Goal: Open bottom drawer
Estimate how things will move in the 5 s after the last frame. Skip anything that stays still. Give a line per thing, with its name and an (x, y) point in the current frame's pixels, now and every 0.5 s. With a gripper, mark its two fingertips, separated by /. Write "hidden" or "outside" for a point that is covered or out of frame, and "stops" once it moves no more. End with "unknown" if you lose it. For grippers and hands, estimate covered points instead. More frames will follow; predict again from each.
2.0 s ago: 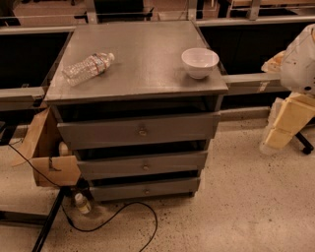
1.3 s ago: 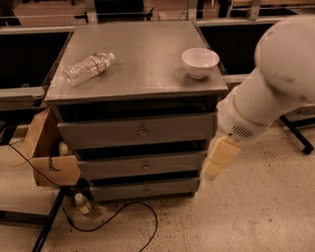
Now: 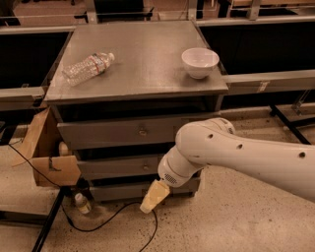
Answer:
robot gripper with yellow fingers: (144, 211)/(163, 161) (146, 213)/(163, 166) (150, 220)/(166, 178) (157, 228)/(171, 189) (159, 232)/(173, 193) (160, 231)/(173, 193) (162, 224)/(174, 188) (162, 216)/(173, 181) (161, 213)/(173, 179) (157, 212)/(170, 180) (156, 210)/(170, 179)

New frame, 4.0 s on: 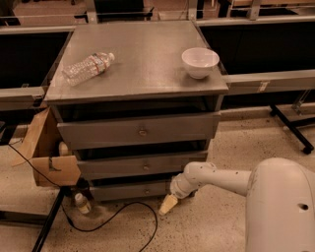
robot gripper with yellow fingers: (161, 213)/(173, 179) (157, 212)/(170, 180) (156, 210)/(170, 179) (156, 208)/(170, 177) (156, 207)/(169, 177) (156, 207)/(166, 176) (156, 206)/(165, 176) (155, 202)/(163, 177) (159, 191)/(162, 180) (159, 194)/(161, 186) (159, 195)/(161, 188)

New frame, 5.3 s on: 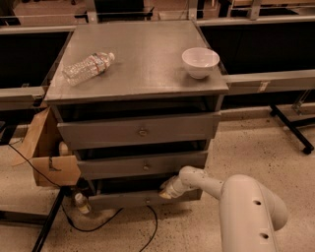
robot gripper with yellow fingers: (160, 195)/(161, 188) (160, 197)/(161, 189) (158, 206)/(161, 190) (156, 215)/(162, 190) (156, 218)/(162, 191) (155, 221)/(162, 192) (155, 215)/(162, 192) (155, 213)/(162, 192) (156, 210)/(161, 192) stops

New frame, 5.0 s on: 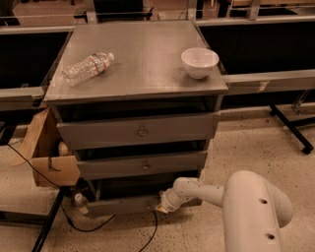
robot gripper with yellow fingers: (156, 208)/(160, 192) (156, 206)/(160, 193) (156, 207)/(159, 193) (155, 214)/(159, 193) (155, 224)/(162, 192) (155, 228)/(165, 192) (155, 227)/(166, 191) (158, 225)/(167, 190) (160, 222)/(167, 186) (160, 221)/(164, 185) (159, 220)/(161, 188)

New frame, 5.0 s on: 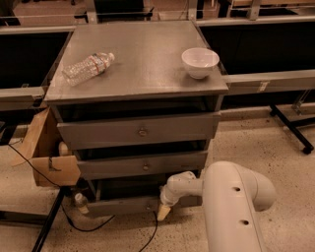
robot gripper with yellow fingers: (159, 220)/(161, 188) (158, 209)/(161, 191) (158, 207)/(160, 193) (159, 208)/(160, 195) (159, 210)/(160, 197) (159, 211)/(160, 199) (159, 212)/(160, 199) (159, 212)/(160, 199) (159, 213)/(160, 200) (159, 213)/(161, 200) (160, 218)/(162, 199)

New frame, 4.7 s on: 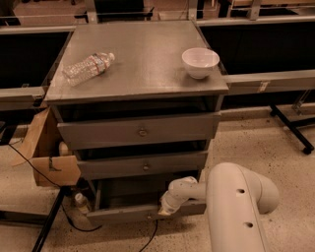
gray bottom drawer: (147, 200) (147, 200) (147, 200) (147, 200) (147, 200) (147, 200) (147, 201) (147, 203) (147, 205) stops
robot gripper with yellow fingers: (159, 213)/(161, 200) (160, 220)/(162, 198) (162, 228)/(163, 197) (163, 232)/(164, 194) (163, 230)/(165, 193) (168, 231)/(170, 195) (173, 232)/(173, 199) (176, 231)/(176, 204) (177, 226)/(177, 209) (177, 226)/(177, 211) (178, 227)/(178, 214)

